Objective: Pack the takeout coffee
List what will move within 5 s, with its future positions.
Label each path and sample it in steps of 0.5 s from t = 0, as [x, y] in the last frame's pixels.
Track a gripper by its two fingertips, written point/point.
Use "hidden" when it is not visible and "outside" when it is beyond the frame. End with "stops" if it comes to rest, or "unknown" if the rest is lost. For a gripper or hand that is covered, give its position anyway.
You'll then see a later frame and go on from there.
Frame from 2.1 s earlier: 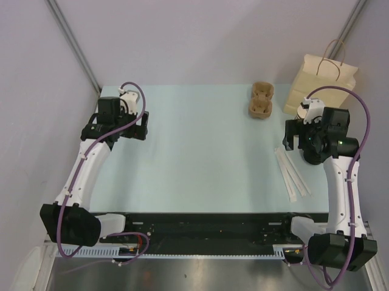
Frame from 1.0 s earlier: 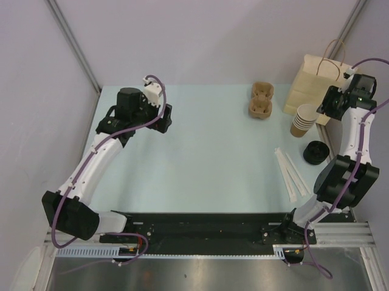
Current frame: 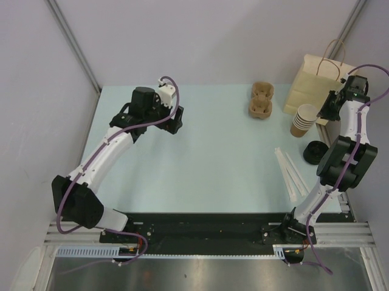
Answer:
brown paper cup: [305, 116] [307, 114] [314, 105] [295, 91] [241, 110] [200, 142] [197, 152] stops
robot's left gripper: [164, 114]/[182, 124] [168, 114]/[185, 124] [169, 113]/[187, 123] [169, 110]/[187, 120] [141, 114]/[160, 117] [137, 133]/[157, 137] [142, 139]/[160, 143] [142, 139]/[160, 143] [144, 139]/[161, 143] [148, 137]/[165, 141] [153, 134]/[169, 138]
robot's right gripper: [319, 115]/[321, 117] [321, 113]/[321, 113] [327, 107]/[327, 107] [330, 84]/[330, 84] [242, 109]/[242, 109] [205, 135]/[205, 135] [203, 143]/[203, 143] [203, 146]/[204, 145] [199, 145]/[214, 135] [237, 124]/[256, 116] [314, 144]/[336, 149]

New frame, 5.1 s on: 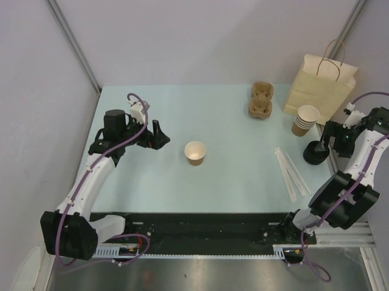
robot's left gripper: [153, 134]/[169, 139] [153, 134]/[169, 138] [154, 132]/[171, 136] [155, 132]/[171, 136] [155, 131]/[171, 135] [156, 131]/[172, 135] [156, 131]/[172, 135] [157, 131]/[172, 135] [158, 131]/[173, 134] [158, 131]/[173, 134] [165, 135]/[179, 139]
robot's right gripper: [316, 149]/[338, 154] [319, 150]/[336, 156] [310, 144]/[324, 145] [309, 148]/[320, 148] [308, 150]/[317, 149] [308, 151]/[314, 150] [308, 151]/[312, 151] [310, 151]/[310, 151] [317, 148]/[317, 148] [315, 147]/[315, 147] [312, 149]/[312, 149]

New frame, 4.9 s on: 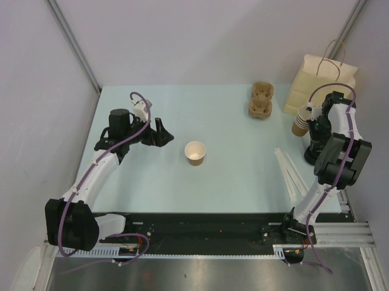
black cup lid: [317, 152] [311, 146] [288, 139] [276, 144] [274, 146] [275, 147] [268, 147] [260, 146] [259, 143] [258, 143] [256, 143]
black cup lid: [317, 151] [311, 145] [289, 139] [276, 143] [275, 145] [275, 146] [278, 145] [287, 145] [321, 143] [319, 147] [317, 151]
robot's left gripper: [158, 133]/[173, 137] [202, 127]/[214, 134] [247, 131]/[256, 136] [259, 146]/[268, 149] [264, 148]/[270, 150] [266, 148]/[269, 150] [264, 149]/[265, 150] [259, 151]/[259, 151] [260, 149]/[260, 149] [257, 149]/[257, 149] [255, 149]/[255, 149]
robot's right gripper: [313, 149]/[313, 149] [305, 140]/[305, 140] [279, 134]/[279, 134] [270, 142]/[270, 142] [268, 144]/[268, 144] [270, 144]/[270, 144] [271, 144]/[271, 144] [279, 143]/[279, 143] [313, 143]/[313, 143] [316, 149]/[316, 149] [311, 150]/[317, 150]

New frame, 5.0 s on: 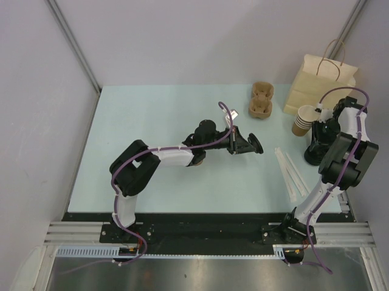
black cup lid: [256, 143] [253, 138] [243, 122] [237, 117] [236, 119] [240, 117] [216, 141] [207, 154] [203, 160] [200, 162] [198, 160]
robot's left gripper: [255, 149]/[255, 149] [254, 145]/[254, 145] [238, 119]/[238, 119] [236, 123]/[236, 123] [234, 125]/[234, 125] [192, 108]/[197, 117] [191, 129]/[194, 144] [201, 144]/[201, 153] [202, 149]/[202, 155] [201, 153]/[201, 153] [197, 151]/[197, 151]
robot's right gripper: [311, 150]/[317, 150] [299, 133]/[314, 133] [255, 136]/[269, 119] [243, 138]/[252, 120] [238, 129]/[239, 127] [238, 128]/[238, 127] [218, 143]/[218, 143] [209, 155]/[209, 156] [205, 162]/[205, 162] [205, 156]/[205, 158] [241, 114]/[247, 121]

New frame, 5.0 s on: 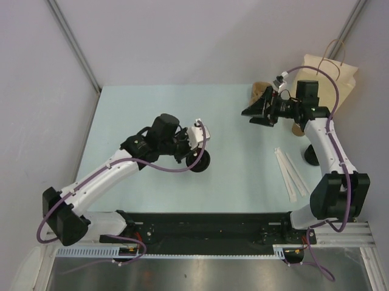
black cup lid: [198, 160] [195, 147] [194, 149] [195, 150] stops
robot's left gripper: [196, 152]/[196, 152] [189, 142]/[189, 142] [189, 143]/[189, 143] [190, 145]/[190, 145] [188, 142]/[193, 145] [181, 128]/[193, 133] [189, 151]/[193, 151] [194, 152]/[195, 152] stops
robot's right gripper: [242, 113]/[249, 120] [253, 121]/[269, 118] [247, 128]/[263, 124] [248, 129]/[264, 124] [249, 129]/[265, 124] [240, 133]/[254, 127] [207, 140]/[212, 140] [197, 143]/[197, 143] [197, 149]/[197, 149] stops

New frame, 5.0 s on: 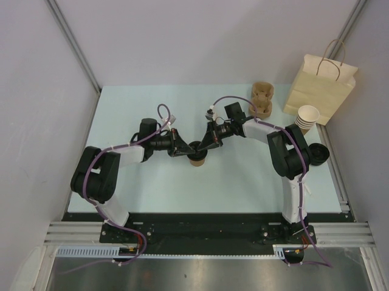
robot's left gripper: [194, 152]/[194, 152] [194, 152]/[195, 151] [195, 152]/[195, 152] [196, 151]/[196, 151] [195, 147]/[195, 146] [198, 154]/[199, 153] [202, 155]/[203, 154] stops

